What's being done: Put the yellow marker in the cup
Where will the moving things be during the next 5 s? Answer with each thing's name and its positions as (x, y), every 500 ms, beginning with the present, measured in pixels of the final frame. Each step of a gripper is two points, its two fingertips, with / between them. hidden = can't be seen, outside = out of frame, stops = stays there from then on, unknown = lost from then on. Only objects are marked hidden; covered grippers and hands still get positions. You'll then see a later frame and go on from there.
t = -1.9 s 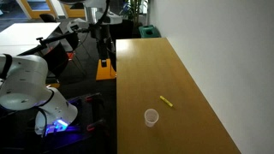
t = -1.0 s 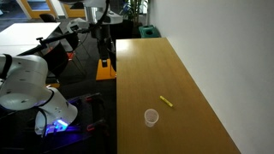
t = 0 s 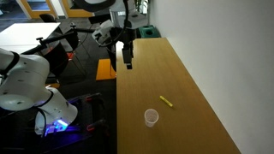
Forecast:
gripper: (131, 68)/(132, 58) (144, 71)/(147, 61) (146, 73)/(149, 64) (145, 74)/(149, 65) (148, 78)/(155, 69) (150, 88)/(158, 80) (155, 91)/(163, 83) (161, 96)/(168, 88) (162, 98)/(169, 91) (165, 101)/(172, 94) (165, 101)/(172, 94)

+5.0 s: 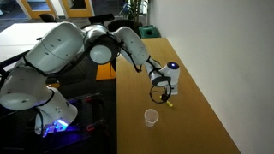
gripper: (165, 101)/(172, 94) (166, 102)/(173, 95) (167, 102)/(174, 95) (166, 103)/(173, 96) (167, 103)/(171, 99) (169, 101)/(171, 100) (172, 102)/(174, 101) (171, 103)/(173, 102) (171, 103)/(173, 102) (168, 106)/(171, 106) (157, 106)/(160, 106)

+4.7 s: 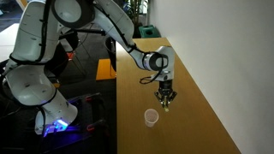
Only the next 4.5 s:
yellow marker: (166, 105) (160, 105) (155, 106) (151, 107) (151, 110) (153, 114) (153, 116) (151, 118) stops
gripper: (164, 107)/(167, 107) (153, 105)/(156, 106) (152, 107)/(155, 108) (147, 108)/(150, 110) (149, 113)/(152, 114) (150, 117)/(153, 119) (152, 117)/(155, 118) (151, 115)/(159, 118) (148, 108)/(162, 113) (144, 101)/(159, 106)

